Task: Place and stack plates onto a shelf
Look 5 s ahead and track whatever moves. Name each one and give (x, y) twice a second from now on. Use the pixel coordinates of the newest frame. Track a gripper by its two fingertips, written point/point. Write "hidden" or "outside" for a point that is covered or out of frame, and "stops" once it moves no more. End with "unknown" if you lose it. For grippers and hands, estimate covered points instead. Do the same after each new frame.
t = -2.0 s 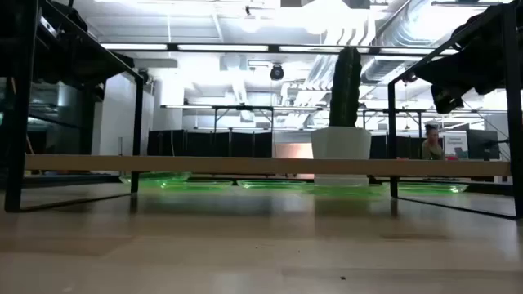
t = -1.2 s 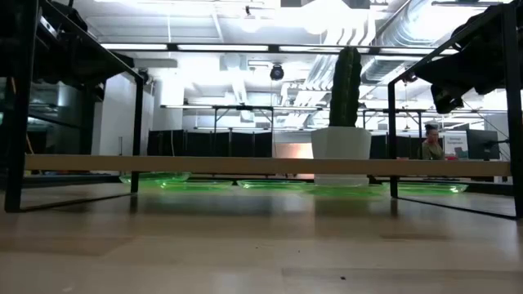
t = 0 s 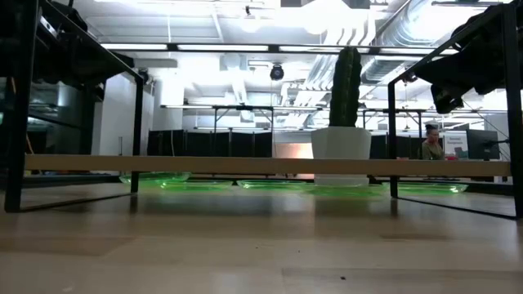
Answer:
green transparent plate: (425, 187) (425, 187) (425, 187) (425, 187) (425, 187) (425, 187) (425, 187) (425, 187) (425, 187) (420, 187) (414, 187)
robot's right gripper: (416, 74)/(416, 74) (416, 74)/(416, 74) (416, 74)/(416, 74) (416, 11)/(416, 11) (405, 42)/(407, 45) (419, 128)/(438, 131) (438, 153)/(460, 154) (455, 173)/(478, 176) (449, 186)/(469, 194) (458, 190)/(464, 192) (447, 162)/(447, 162)

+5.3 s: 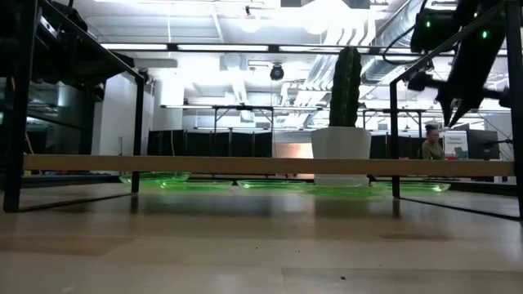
robot's right gripper: (449, 123)/(449, 123) (424, 160)/(427, 161) (446, 170)/(467, 178) (441, 184)/(460, 192) (447, 191)/(450, 192) (448, 182)/(448, 182) (461, 143)/(461, 143) (447, 154)/(450, 155) (451, 178)/(470, 186) (446, 188)/(460, 194) (454, 194)/(455, 194)

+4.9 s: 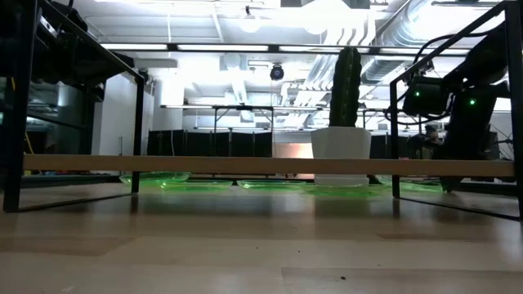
robot's right gripper: (456, 195)/(457, 195) (451, 168)/(451, 168) (448, 130)/(448, 130) (415, 140)/(415, 140) (404, 163)/(418, 167) (424, 169)/(437, 172) (422, 172)/(429, 173) (418, 191)/(424, 190) (401, 170)/(407, 170) (399, 184)/(403, 181) (406, 189)/(409, 186)

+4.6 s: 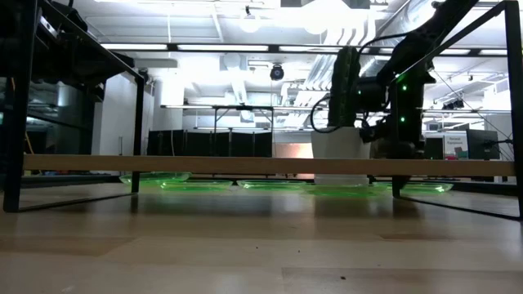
green transparent plate: (413, 187) (418, 187) (419, 180) (428, 186) (431, 188) (431, 188) (431, 188) (433, 185) (436, 179) (431, 165) (394, 115)
robot's right gripper: (401, 187)/(405, 183) (412, 187)/(413, 186) (413, 170)/(413, 170) (413, 142)/(413, 142) (397, 145)/(400, 146) (393, 165)/(406, 164) (393, 177)/(406, 176) (400, 191)/(412, 185) (417, 190)/(418, 190) (406, 152)/(407, 152) (392, 114)/(392, 114)

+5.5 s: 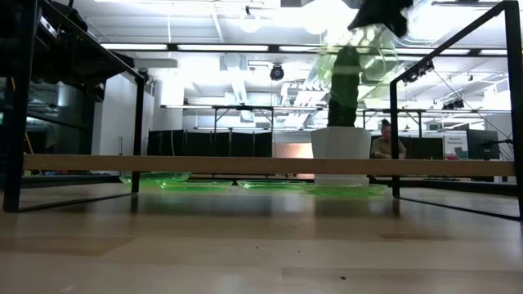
green transparent plate: (358, 65) (326, 73) (338, 131) (343, 154) (343, 154) (343, 154) (343, 154) (365, 153) stops
robot's left gripper: (134, 63)/(134, 63) (134, 63)/(134, 63) (134, 63)/(134, 63) (134, 63)/(134, 63) (134, 63)/(134, 63) (134, 63)/(134, 63) (134, 63)/(134, 63) (134, 63)/(134, 63) (134, 63)/(134, 63) (133, 37)/(133, 37) (152, 3)/(153, 2)
robot's right gripper: (347, 27)/(347, 27) (306, 35)/(306, 35) (340, 105)/(340, 105) (335, 111)/(335, 111) (325, 142)/(325, 142) (325, 158)/(325, 158) (362, 160)/(362, 160) (394, 158)/(394, 158) (355, 89)/(355, 89) outside (332, 3)/(332, 3)

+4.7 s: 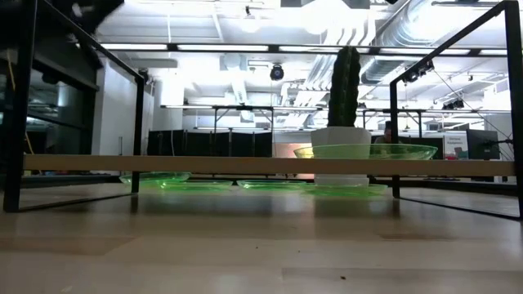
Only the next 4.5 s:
robot's left gripper: outside (156, 47)/(159, 45) (151, 132)/(158, 129) (154, 154)/(161, 151) (151, 158)/(153, 158) (133, 171)/(129, 173) (143, 171)/(140, 174) (152, 162)/(148, 168) (151, 177)/(146, 183) (155, 179)/(154, 181)
robot's right gripper: outside (331, 5)/(331, 5) (337, 10)/(337, 10) (337, 9)/(337, 9) (337, 10)/(337, 10) (337, 11)/(337, 11) (337, 12)/(337, 12) (338, 13)/(338, 13) stops

